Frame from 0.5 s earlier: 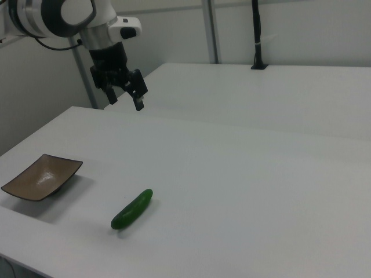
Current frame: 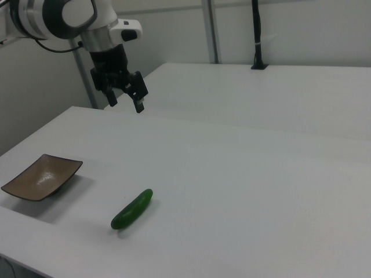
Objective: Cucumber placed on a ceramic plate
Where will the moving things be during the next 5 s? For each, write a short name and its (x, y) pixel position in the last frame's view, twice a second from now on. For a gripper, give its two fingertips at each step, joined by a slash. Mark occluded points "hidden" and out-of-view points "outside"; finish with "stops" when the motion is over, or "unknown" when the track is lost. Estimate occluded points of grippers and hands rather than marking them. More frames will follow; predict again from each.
green cucumber: (133, 210) (133, 210) (133, 210) (133, 210) (133, 210) (133, 210) (132, 206) (128, 194) (114, 174) (90, 149) (67, 124)
gripper: (140, 111)/(116, 106) (140, 132)/(116, 126) (131, 166)/(107, 160) (136, 194)/(113, 187) (143, 207)/(121, 199) (145, 212)/(123, 204) (141, 215)/(130, 211) (139, 209)/(129, 205) (138, 173)/(127, 170) (129, 142)/(117, 140) (81, 126)/(70, 124)

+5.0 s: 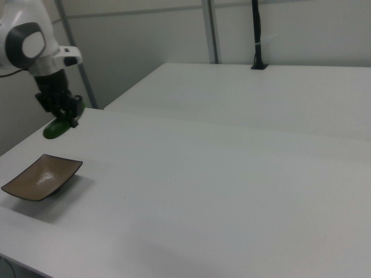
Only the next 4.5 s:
green cucumber: (64, 121) (51, 141) (37, 160) (40, 171) (45, 181) stops
gripper: (76, 127)/(64, 124) (44, 145)/(34, 142) (42, 166)/(33, 163) (48, 178)/(39, 174) (52, 183)/(37, 177) (53, 162)/(34, 155) (52, 137)/(34, 132) (89, 114)/(71, 106) (126, 113)/(102, 108) (140, 112)/(115, 107)

